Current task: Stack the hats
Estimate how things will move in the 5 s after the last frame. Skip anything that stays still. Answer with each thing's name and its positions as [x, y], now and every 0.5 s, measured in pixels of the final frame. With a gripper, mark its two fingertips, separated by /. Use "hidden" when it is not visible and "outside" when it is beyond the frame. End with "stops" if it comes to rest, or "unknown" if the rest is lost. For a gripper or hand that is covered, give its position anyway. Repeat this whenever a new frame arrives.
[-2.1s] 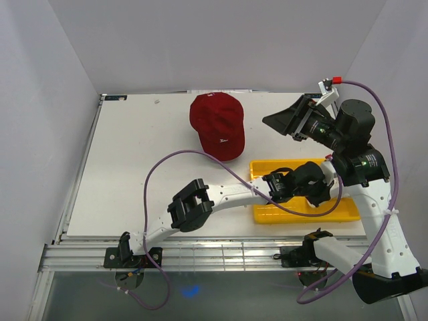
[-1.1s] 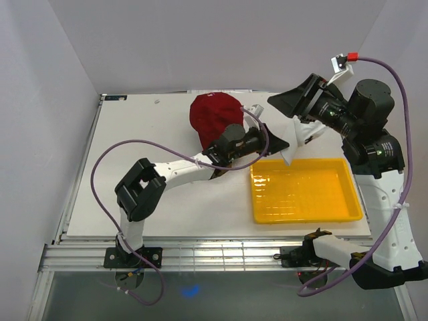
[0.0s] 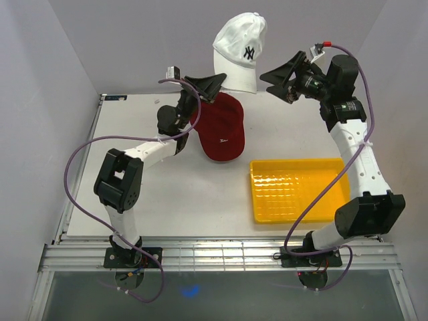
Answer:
white baseball cap: [239, 51] [231, 55] [229, 60] [226, 66] [225, 69] [221, 76] [216, 83] [215, 94] [213, 97] [208, 91] [209, 97]
robot's left gripper: [224, 73]/[224, 73] [217, 76]/[217, 76] [217, 80]/[217, 80] [214, 85]/[214, 85] [213, 88]/[213, 88] [209, 93]/[209, 93] [206, 107]/[206, 107] [206, 120]/[206, 120] [205, 124]/[205, 124] [202, 116]/[202, 116] [206, 123]/[206, 123]
robot's right gripper: [261, 76]/[267, 88] [258, 86]/[260, 99] [246, 86]/[248, 100] [244, 86]/[245, 100] [241, 85]/[241, 100] [241, 89]/[241, 95] [239, 97]/[240, 101] [239, 110]/[240, 113] [236, 112]/[238, 115] [233, 103]/[235, 106] [236, 110]/[238, 113]

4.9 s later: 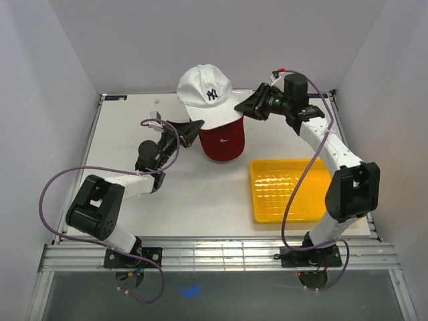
white baseball cap: [209, 96] [212, 100] [213, 98] [214, 93] [216, 102] [216, 110] [217, 114] [217, 118] [217, 122] [218, 125] [218, 126]
robot's left gripper: [204, 122]/[204, 122] [208, 128]/[208, 128] [206, 115]/[206, 115] [205, 108]/[205, 108] [205, 126]/[205, 126] [205, 139]/[205, 139] [208, 143]/[208, 143] [208, 147]/[208, 147] [209, 152]/[209, 152] [209, 154]/[209, 154] [210, 155]/[210, 155]
robot's right gripper: [235, 108]/[237, 111] [239, 116]/[241, 119] [239, 103]/[241, 105] [238, 97]/[241, 100] [240, 117]/[243, 119] [240, 131]/[242, 133] [243, 135]/[245, 137] [242, 140]/[244, 142] [242, 143]/[245, 145] [243, 146]/[245, 147] [243, 147]/[246, 148]

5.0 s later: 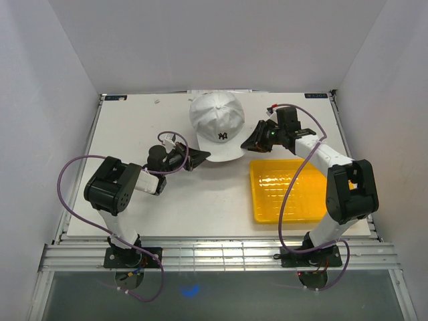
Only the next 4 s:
robot's left gripper: [210, 155]/[210, 155] [211, 162]/[211, 159] [209, 178]/[211, 173] [210, 174]/[212, 169] [210, 171]/[212, 166] [210, 166]/[212, 162] [204, 156]/[207, 153] [195, 162]/[200, 160] [194, 163]/[199, 161]
robot's right gripper: [243, 147]/[246, 148] [244, 146]/[246, 148] [247, 141]/[250, 143] [250, 144]/[255, 147] [253, 147]/[260, 150] [257, 134]/[265, 138] [273, 120]/[289, 125] [279, 138]/[298, 143] [280, 139]/[299, 144]

